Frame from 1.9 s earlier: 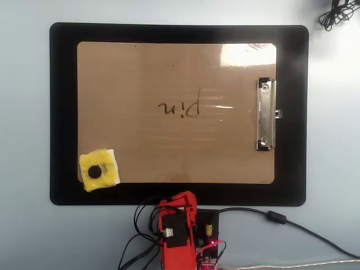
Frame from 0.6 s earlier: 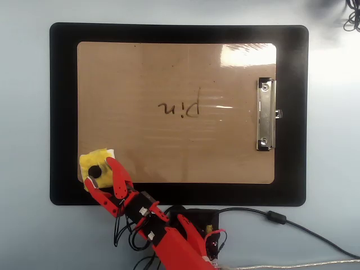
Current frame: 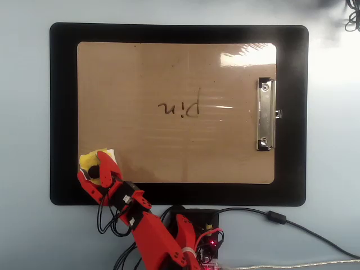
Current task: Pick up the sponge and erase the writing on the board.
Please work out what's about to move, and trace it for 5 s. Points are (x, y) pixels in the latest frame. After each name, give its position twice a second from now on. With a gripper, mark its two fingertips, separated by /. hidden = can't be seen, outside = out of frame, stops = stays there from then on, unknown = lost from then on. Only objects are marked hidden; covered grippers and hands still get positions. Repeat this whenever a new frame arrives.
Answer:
yellow sponge with black knob: (100, 169) (100, 169) (100, 169) (99, 169) (124, 155) (167, 134) (182, 124) (188, 116) (193, 107) (197, 120) (194, 124)
red robot gripper: (80, 170)/(98, 151) (80, 172)/(97, 153) (86, 175)/(99, 159) (88, 176)/(99, 160) (113, 159)/(125, 148) (156, 132)/(171, 127) (173, 120)/(188, 118) (182, 108)/(195, 108) (188, 98)/(200, 99) (194, 109)/(205, 110) (191, 113)/(202, 114)

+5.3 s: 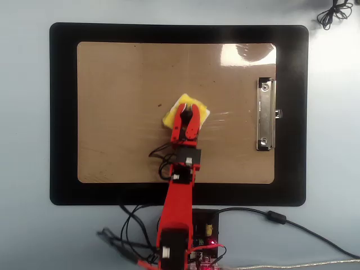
yellow sponge with black knob: (186, 115) (173, 128) (162, 112) (169, 116) (181, 127) (184, 137) (148, 144) (112, 152) (97, 155) stops
red robot gripper: (183, 103)/(193, 104) (169, 116)/(179, 115) (156, 100)/(165, 99) (164, 104)/(173, 103) (178, 114)/(187, 114) (180, 123)/(189, 124) (140, 133)/(148, 131) (99, 143)/(107, 138) (84, 150)/(96, 141) (85, 155)/(107, 141) (116, 157)/(138, 149)

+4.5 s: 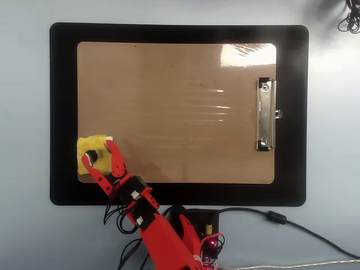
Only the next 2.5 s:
red robot gripper: (85, 155)/(107, 141) (116, 157)/(138, 149) (148, 160)/(169, 158) (174, 163)/(194, 165) (175, 170)/(194, 173) (175, 199)/(187, 201)

